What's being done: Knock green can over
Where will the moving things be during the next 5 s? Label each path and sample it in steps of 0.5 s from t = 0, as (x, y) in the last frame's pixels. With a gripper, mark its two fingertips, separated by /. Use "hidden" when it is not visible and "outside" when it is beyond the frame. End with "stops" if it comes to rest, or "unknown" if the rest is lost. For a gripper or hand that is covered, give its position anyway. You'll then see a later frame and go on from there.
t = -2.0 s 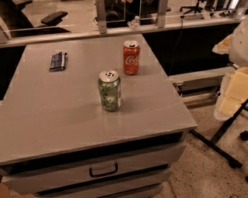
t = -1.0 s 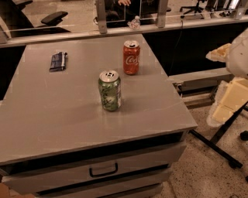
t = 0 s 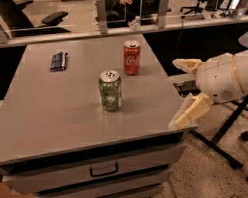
green soda can: (110, 91) (110, 91) (110, 91) (110, 91) (110, 91) (105, 93) (96, 99) (91, 92) (87, 74) (87, 79) (91, 85)
robot gripper: (174, 62)/(171, 127) (170, 64)/(166, 128) (158, 68)/(148, 130) (139, 71)/(130, 131) (118, 72)/(111, 130) (105, 75)/(97, 123) (94, 86)/(88, 111) (90, 79)/(85, 106) (83, 61)/(84, 94) (78, 66)/(89, 97) (79, 73)/(95, 101)

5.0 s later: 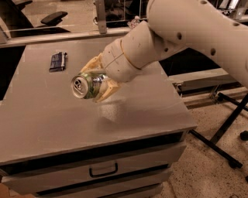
green soda can: (91, 85) (93, 87) (98, 89) (90, 84) (83, 80) (80, 85) (83, 90) (89, 93) (97, 95) stops
robot gripper: (79, 73)/(95, 101) (81, 76)/(97, 102) (85, 79)/(103, 104) (77, 77)/(101, 98) (68, 74)/(98, 93) (65, 79)/(96, 96) (67, 84)/(98, 98) (74, 89)/(103, 101) (83, 92)/(109, 103) (85, 90)/(111, 101) (79, 87)/(117, 100)

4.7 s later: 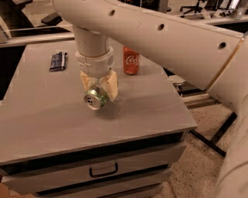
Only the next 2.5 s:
green soda can: (100, 93) (98, 96) (96, 100) (98, 100) (94, 99) (99, 100)
robot gripper: (86, 90)/(112, 101) (76, 85)/(119, 100) (66, 81)/(126, 99) (67, 81)/(127, 102) (68, 79)/(128, 105) (83, 52)/(140, 98)

